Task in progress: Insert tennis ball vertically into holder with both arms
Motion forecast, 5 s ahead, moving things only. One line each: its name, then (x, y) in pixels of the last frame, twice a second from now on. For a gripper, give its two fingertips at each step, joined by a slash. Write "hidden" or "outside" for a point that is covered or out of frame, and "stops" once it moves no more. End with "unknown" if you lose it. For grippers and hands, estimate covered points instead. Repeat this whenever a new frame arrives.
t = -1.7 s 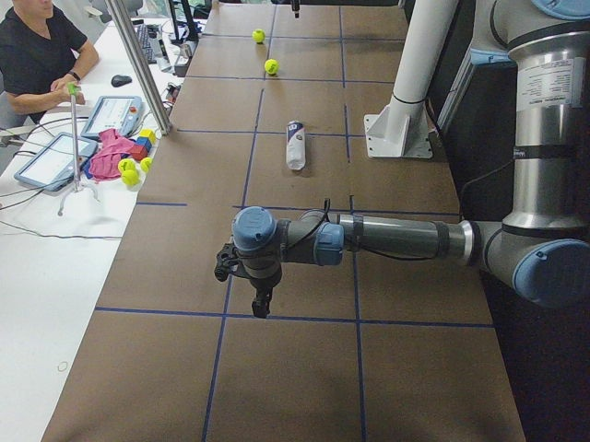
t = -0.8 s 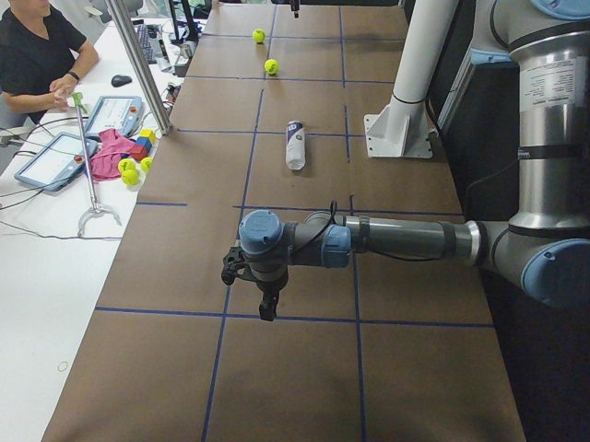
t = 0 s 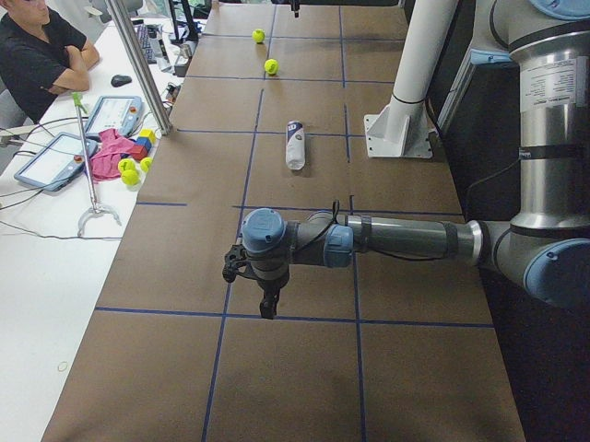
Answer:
robot's left gripper: (274, 312)/(282, 280) (272, 283)/(283, 253) (270, 231)/(290, 210) (270, 185)/(293, 171) (270, 143)/(294, 135) (284, 119)/(306, 116) (289, 110)/(310, 111) (284, 116)/(304, 120) (286, 120)/(306, 125) stops

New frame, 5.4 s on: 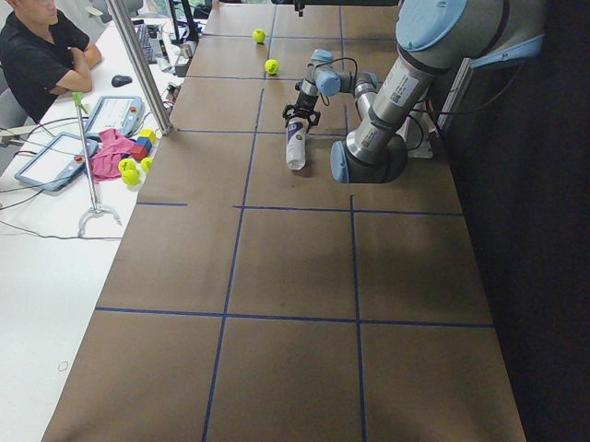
clear tennis ball can: (295, 146) (295, 146) (295, 144) (294, 142) (295, 129) (296, 110) (297, 91) (297, 94) (297, 100) (299, 108) (299, 109)
robot's left gripper: (287, 129)/(306, 134) (286, 134)/(304, 138) (286, 134)/(304, 138) (287, 135)/(302, 139) (285, 111)/(300, 115) (285, 84)/(300, 86) (287, 74)/(302, 72) (289, 77)/(304, 74) (288, 92)/(303, 87) (288, 98)/(303, 93) (289, 97)/(304, 92)
robot's right gripper: (302, 18)/(298, 13) (301, 18)/(298, 13) (301, 18)/(298, 13) (301, 18)/(298, 13) (301, 18)/(297, 13) (297, 17)/(294, 12) (284, 21)/(285, 16) (278, 32)/(279, 25) (275, 41)/(276, 33) (275, 46)/(277, 37) (276, 56)/(278, 47)

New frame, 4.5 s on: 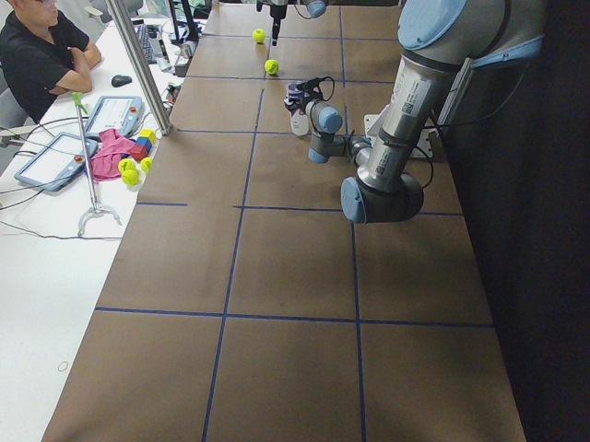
yellow tennis ball: (271, 66) (271, 66) (271, 66) (270, 66) (268, 64) (263, 54) (267, 52) (278, 55) (288, 61) (293, 67) (294, 73)
robot's right gripper: (276, 47)/(277, 38) (276, 57)/(277, 48) (275, 68)/(276, 58) (277, 74)/(278, 63) (272, 70)/(272, 63) (265, 60)/(266, 54) (270, 58)/(272, 54) (280, 62)/(283, 60) (293, 67)/(295, 65) (303, 78)/(305, 75) (305, 84)/(307, 80)

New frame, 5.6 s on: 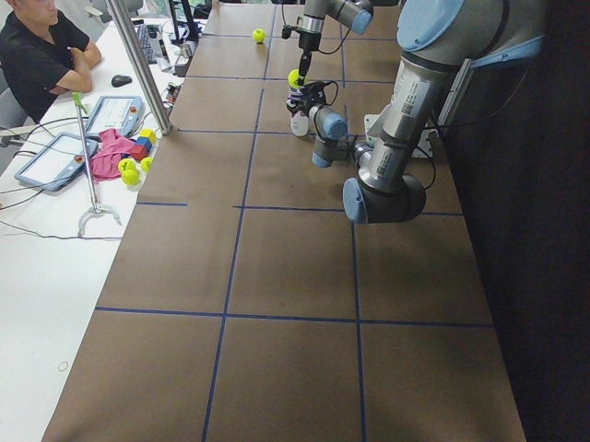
yellow tennis ball: (296, 79) (298, 100) (300, 121) (301, 128) stops
robot's right gripper: (301, 86)/(303, 83) (300, 86)/(303, 80) (286, 68)/(291, 63) (271, 47)/(274, 39) (263, 37)/(264, 26) (259, 37)/(259, 27) (260, 38)/(259, 27) (262, 42)/(260, 30) (263, 44)/(261, 32) (263, 44)/(261, 35) (254, 40)/(253, 32)

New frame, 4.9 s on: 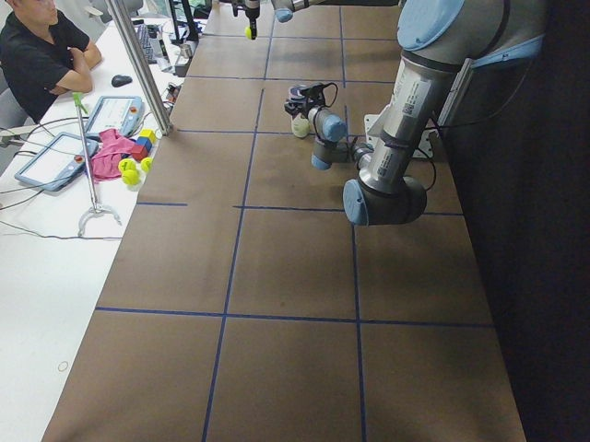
yellow tennis ball: (251, 31) (269, 37) (282, 49) (294, 62) (297, 72) (299, 84) (300, 99) (300, 113) stops
robot's left gripper: (288, 101)/(307, 95) (288, 102)/(308, 96) (289, 101)/(308, 95) (290, 100)/(309, 93) (291, 99)/(311, 92) (293, 100)/(312, 94) (293, 98)/(313, 91) (293, 100)/(313, 93) (296, 101)/(317, 94) (283, 104)/(304, 97) (247, 124)/(266, 117)
robot's right gripper: (256, 41)/(255, 32) (266, 45)/(267, 38) (287, 56)/(291, 51) (294, 70)/(299, 65) (298, 81)/(303, 76) (300, 87)/(304, 81) (297, 93)/(301, 87) (297, 91)/(302, 84) (287, 77)/(294, 71) (270, 49)/(276, 42) (264, 28)/(266, 18)

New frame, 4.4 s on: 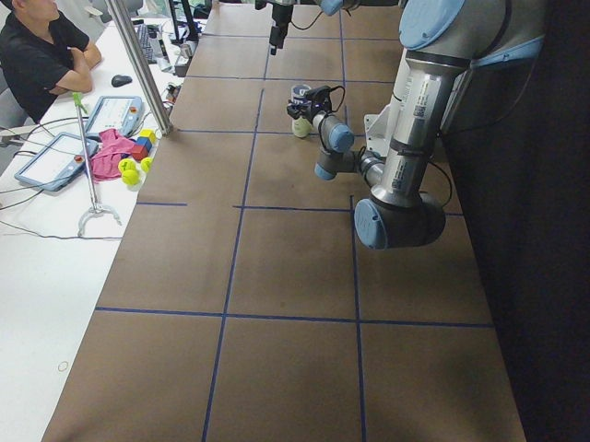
robot's left gripper: (289, 102)/(310, 95) (257, 117)/(276, 111) (218, 152)/(237, 145) (194, 211)/(212, 199) (200, 254)/(210, 231) (235, 264)/(241, 236) (249, 283)/(254, 253) (262, 303)/(268, 273) (268, 301)/(271, 270) (264, 304)/(268, 272) (261, 308)/(266, 276)
robot's right gripper: (274, 55)/(280, 49) (266, 32)/(268, 23) (260, 14)/(260, 4) (263, 9)/outside (277, 18)/(275, 11) (281, 12)/(280, 5) (284, 10)/(283, 3) (292, 10)/(291, 3) (295, 7)/outside stops

